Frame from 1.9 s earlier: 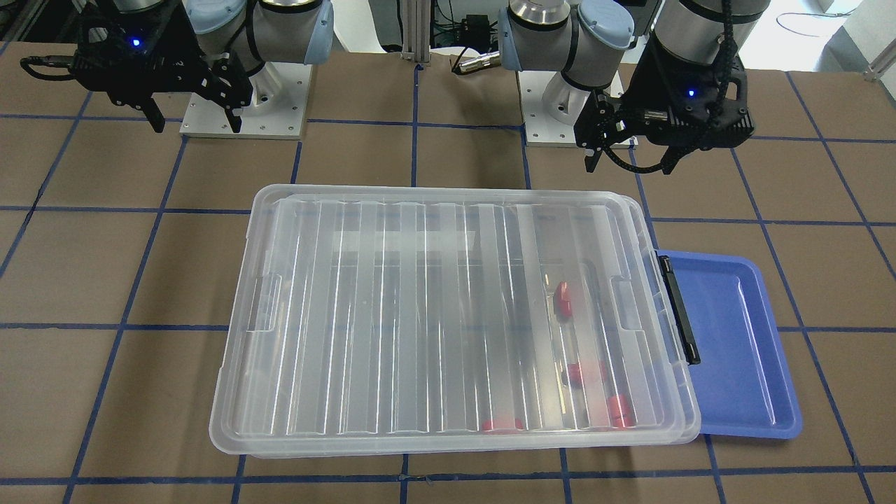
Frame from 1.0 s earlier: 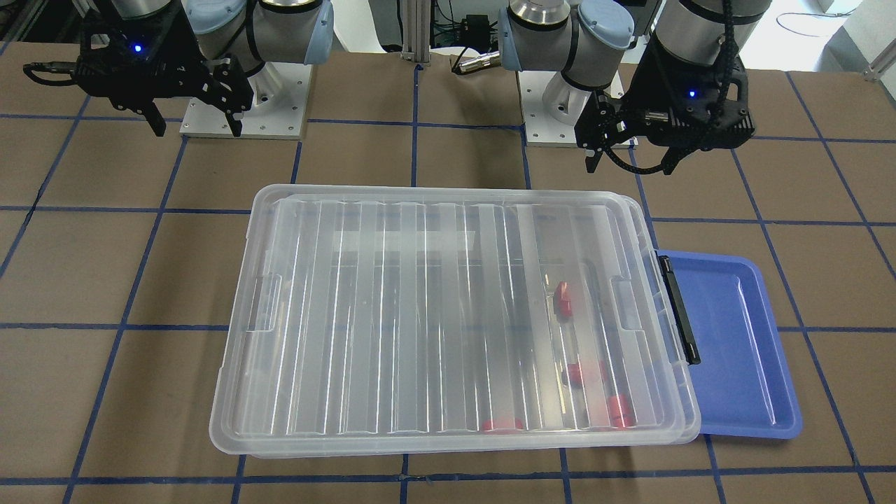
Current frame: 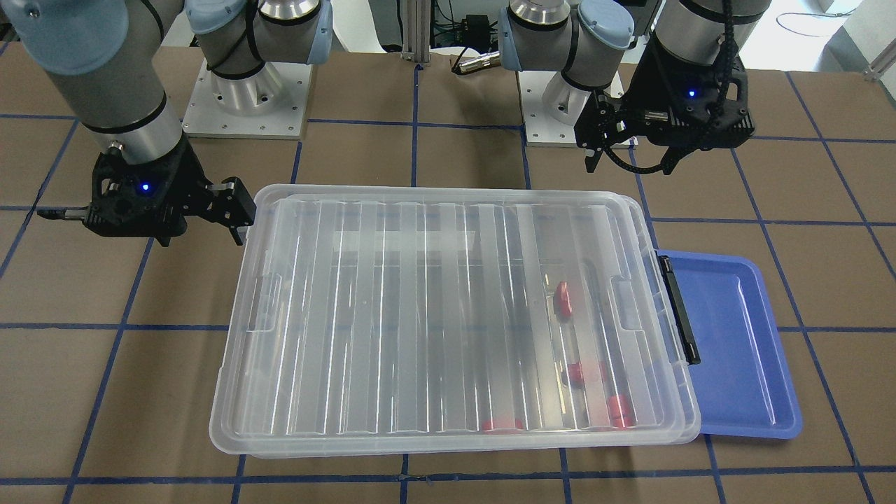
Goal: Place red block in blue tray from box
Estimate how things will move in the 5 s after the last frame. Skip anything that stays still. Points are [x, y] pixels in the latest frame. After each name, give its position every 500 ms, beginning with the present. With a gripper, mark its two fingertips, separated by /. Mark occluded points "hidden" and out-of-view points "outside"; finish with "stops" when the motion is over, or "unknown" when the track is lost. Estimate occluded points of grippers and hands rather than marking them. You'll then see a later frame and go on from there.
clear plastic box lid: [452, 314] [452, 314] [452, 314] [452, 314] [436, 314] [415, 315] [399, 316] [384, 316] [372, 316] [357, 316] [342, 315]
robot's right gripper: [241, 241]/[173, 242] [250, 274]/[185, 276] [257, 290]/[195, 293] [255, 294]/[193, 296] [247, 296]/[184, 297] [225, 299]/[162, 297] [205, 301]/[140, 297] [188, 303]/[123, 298] [176, 303]/[111, 298] [163, 303]/[98, 298] [154, 301]/[87, 296]

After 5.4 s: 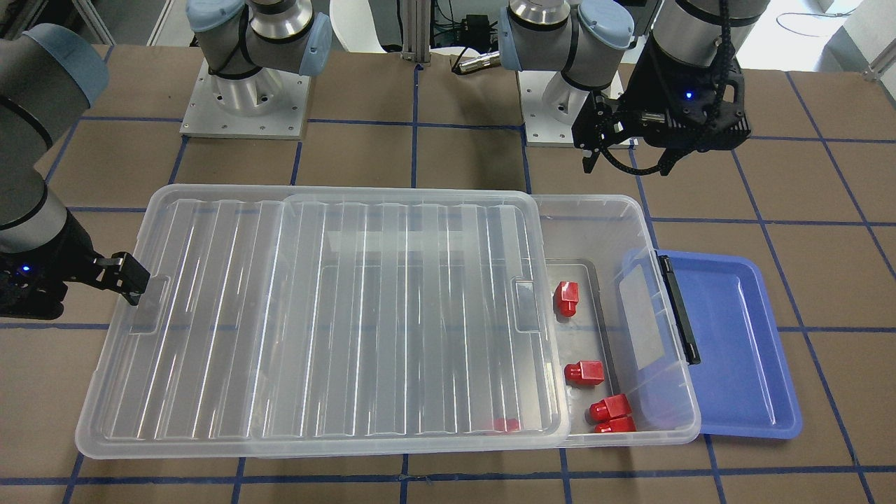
clear plastic box lid: [330, 315] [319, 314] [309, 313] stops
robot's left gripper: [658, 171]/[589, 169] [657, 171]/[588, 169] [651, 180]/[584, 177] [640, 211]/[577, 208] [623, 230]/[564, 226] [608, 252]/[554, 248] [601, 260]/[548, 256] [595, 271]/[544, 266] [592, 277]/[542, 273] [589, 284]/[541, 280] [587, 288]/[540, 284]
robot's right gripper: [137, 299]/[69, 295] [125, 297]/[55, 294] [113, 296]/[43, 292] [113, 279]/[42, 275] [118, 202]/[46, 194] [172, 161]/[99, 152] [189, 158]/[118, 148] [187, 149]/[116, 138] [190, 140]/[117, 130] [204, 137]/[134, 130] [207, 137]/[137, 130]

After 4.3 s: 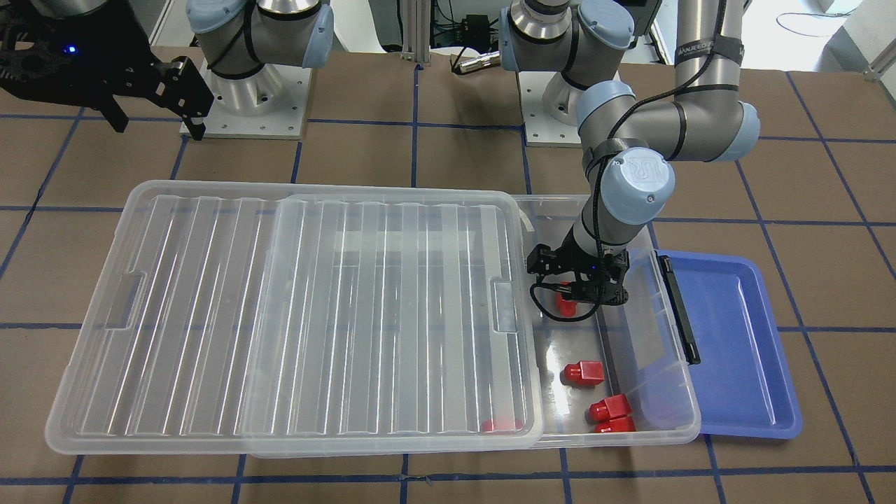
red block: [566, 298] [566, 298] [566, 298] [565, 297] [565, 295] [585, 277] [612, 254] [661, 269] [711, 288] [751, 305] [739, 316]
robot's left gripper: [590, 282]/[541, 278] [588, 286]/[540, 283] [586, 290]/[540, 287] [576, 291]/[545, 289] [570, 287]/[553, 286] [583, 270]/[565, 270] [618, 242]/[597, 240] [695, 245]/[674, 242] [758, 270]/[737, 264] [743, 309]/[726, 304] [743, 322]/[712, 313]
robot's right gripper: [199, 137]/[128, 129] [206, 137]/[136, 130] [207, 137]/[137, 131] [206, 138]/[136, 131] [209, 141]/[140, 134] [205, 137]/[135, 129] [202, 137]/[132, 129] [204, 132]/[134, 124] [216, 128]/[145, 122] [217, 131]/[146, 125] [211, 136]/[141, 130]

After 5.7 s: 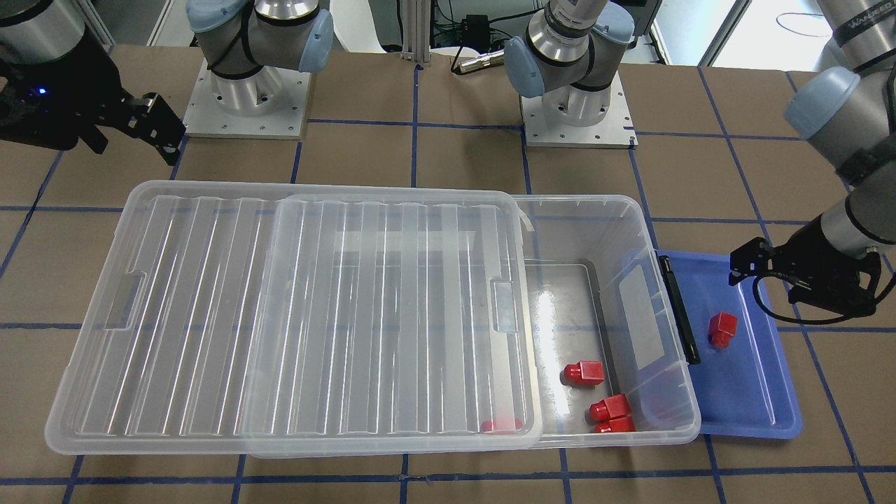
clear plastic box lid: [304, 312] [304, 312] [304, 312] [304, 312] [304, 312] [316, 312] [348, 313] [377, 314] [403, 315] [417, 314] [431, 314]
robot's left gripper: [785, 299]/[730, 283] [759, 261]/[696, 250] [694, 239]/[629, 233] [652, 227]/[586, 223] [652, 227]/[585, 223] [658, 224]/[592, 223] stops
robot's right gripper: [175, 161]/[108, 149] [121, 204]/[55, 189] [79, 250]/[8, 240] [78, 276]/[11, 268] [92, 279]/[25, 276] [113, 282]/[46, 283] [141, 283]/[74, 288] [169, 284]/[101, 290] [197, 285]/[131, 290] [215, 284]/[150, 289] [227, 283]/[162, 290]

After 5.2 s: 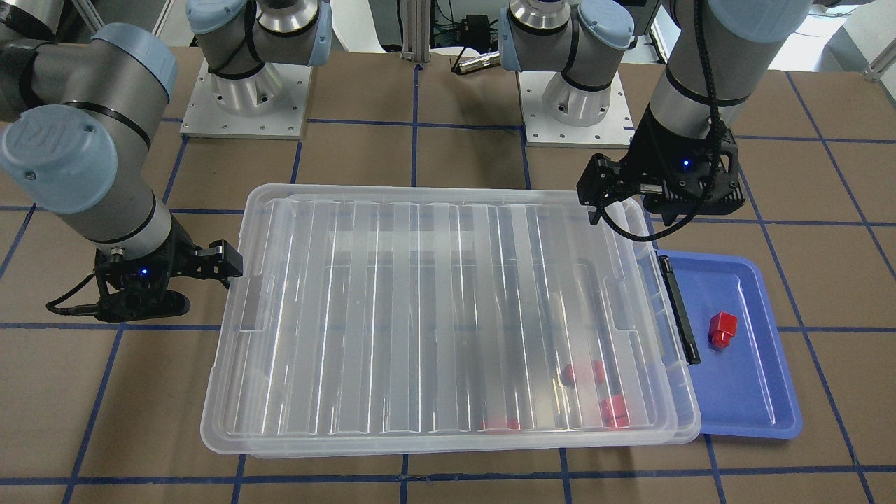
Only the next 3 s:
robot's right gripper: [230, 283]/[165, 290] [222, 282]/[154, 289] [203, 228]/[128, 233] [226, 156]/[149, 157] [246, 164]/[170, 161] [238, 154]/[161, 150] [228, 150]/[151, 146]

